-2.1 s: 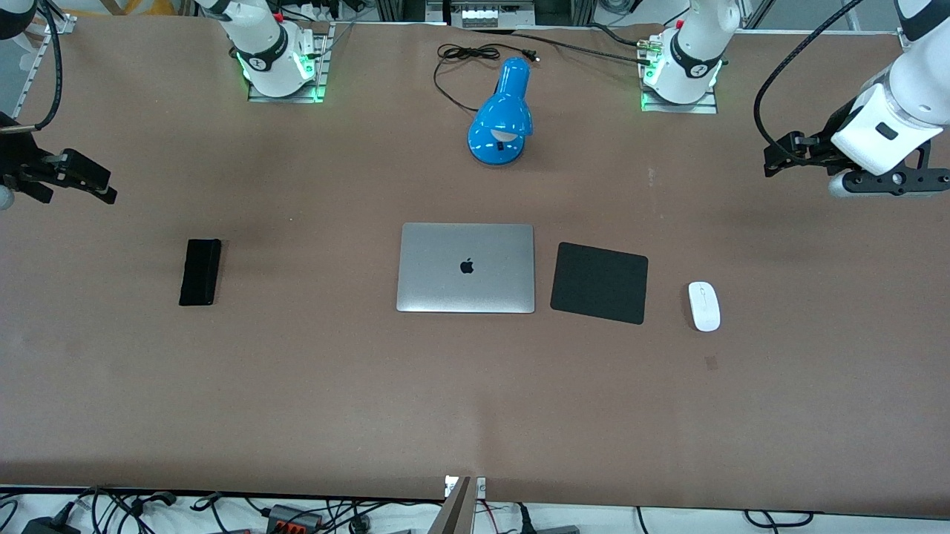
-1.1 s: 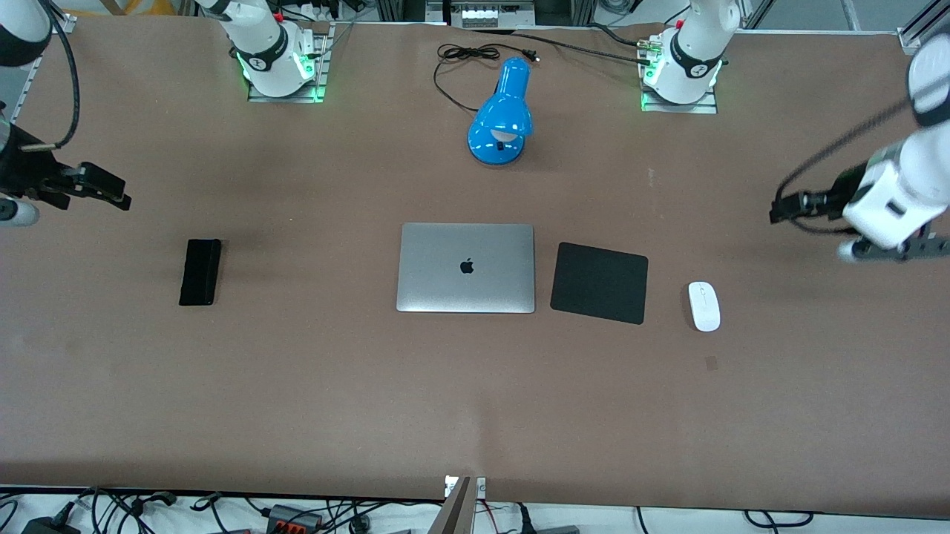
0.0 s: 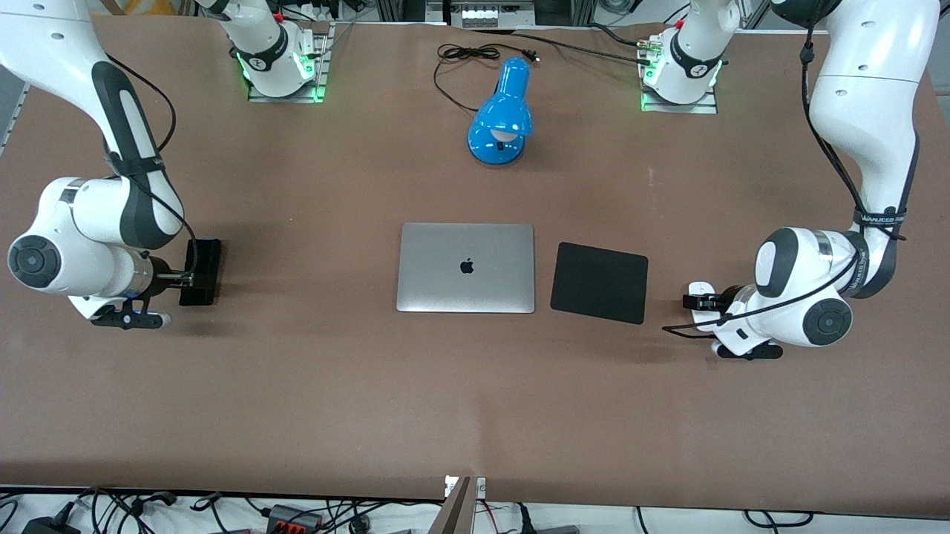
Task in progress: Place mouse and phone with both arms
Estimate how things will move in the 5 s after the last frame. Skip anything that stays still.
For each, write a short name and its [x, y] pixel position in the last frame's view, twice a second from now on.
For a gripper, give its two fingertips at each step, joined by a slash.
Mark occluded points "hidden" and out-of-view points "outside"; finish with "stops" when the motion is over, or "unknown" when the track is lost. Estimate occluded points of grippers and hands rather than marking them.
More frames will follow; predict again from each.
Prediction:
black phone: [200, 271] [200, 271] [200, 271] [201, 271] [201, 271] [203, 271] [224, 272] [284, 279] [347, 276] [359, 275] [366, 274]
white computer mouse: [704, 306] [704, 306] [703, 305] [669, 294] [634, 282] [609, 275] stops
robot's left gripper: [686, 299]/[725, 300] [680, 303]/[718, 303] [681, 305]/[714, 306] [671, 300]/[695, 301] [600, 276]/[625, 277] [592, 274]/[621, 276] [626, 269]/[668, 267] [724, 226]/[776, 218] [728, 180]/[783, 172] [728, 175]/[783, 170] [742, 172]/[797, 169]
robot's right gripper: [166, 280]/[207, 283] [176, 272]/[213, 276] [181, 266]/[218, 270] [183, 265]/[220, 268] [185, 264]/[221, 267] [187, 264]/[217, 266] [196, 267]/[227, 267] [282, 272]/[314, 274] [328, 270]/[359, 271] [344, 267]/[375, 267] [349, 267]/[380, 267]

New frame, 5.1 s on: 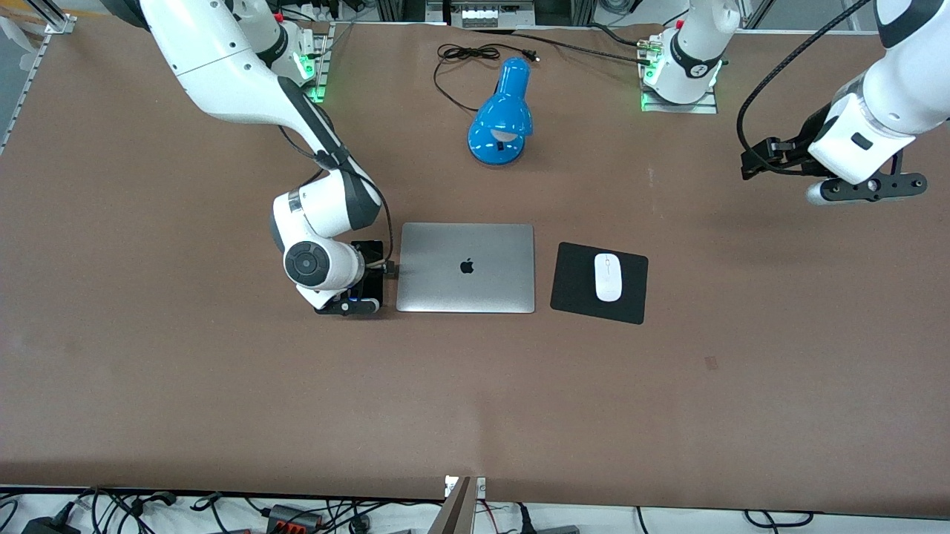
robot's right gripper: [347, 268]/[381, 268] [315, 284]/[357, 285] [219, 281]/[267, 284] [127, 272]/[178, 277] [40, 258]/[101, 262] [49, 243]/[109, 246] [73, 218]/[129, 221] [67, 219]/[124, 221] stops

